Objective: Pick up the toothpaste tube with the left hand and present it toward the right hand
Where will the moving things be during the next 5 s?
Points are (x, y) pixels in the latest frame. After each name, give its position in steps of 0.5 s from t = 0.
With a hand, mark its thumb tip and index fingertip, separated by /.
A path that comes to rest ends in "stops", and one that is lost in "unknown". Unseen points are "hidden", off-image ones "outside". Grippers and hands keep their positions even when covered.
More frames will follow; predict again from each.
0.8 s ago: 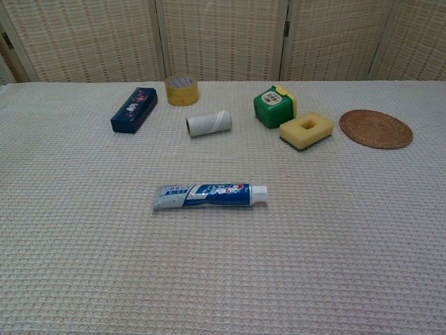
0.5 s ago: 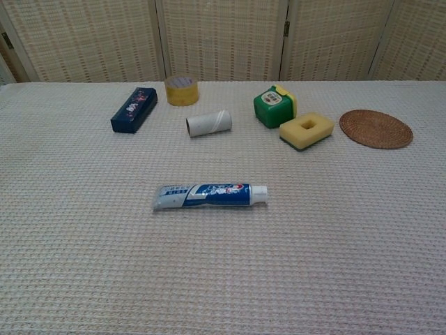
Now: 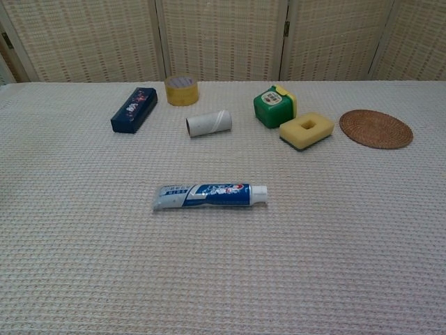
blue and white toothpaste tube: (210, 195) (210, 195) (210, 195) (210, 195) (211, 196) (212, 196) (211, 197) (203, 185) (197, 146) (203, 99) (204, 86)
left robot hand: outside (68, 181)/(106, 117) (121, 193)/(152, 135) (169, 206)/(194, 155) (180, 208)/(202, 166) (190, 206)/(207, 176) (200, 204)/(211, 185) (195, 194)/(201, 174) (190, 156)/(193, 133) (194, 111)/(196, 85) (194, 98)/(196, 71)
right robot hand: outside outside outside outside outside outside outside outside outside (367, 85)/(330, 6) (300, 77)/(269, 0)

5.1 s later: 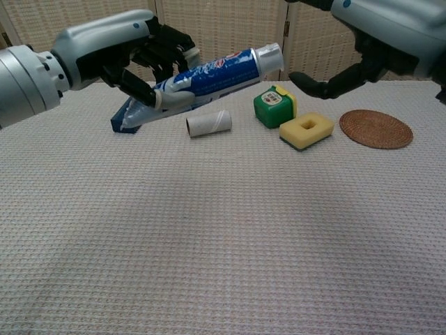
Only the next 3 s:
blue and white toothpaste tube: (204, 84) (204, 83) (199, 84) (194, 95) (199, 110) (179, 149) (178, 180)
left robot hand: (194, 96)/(196, 69) (194, 96)/(195, 68) (188, 98)/(191, 70) (185, 110)/(188, 80) (192, 123)/(196, 94) (172, 159)/(178, 137) (168, 181)/(188, 152)
right robot hand: (289, 75)/(260, 0) (272, 72)/(252, 0) (269, 66)/(256, 0) (279, 53)/(273, 0) (266, 52)/(262, 0) (353, 29)/(356, 0) (416, 29)/(425, 0)

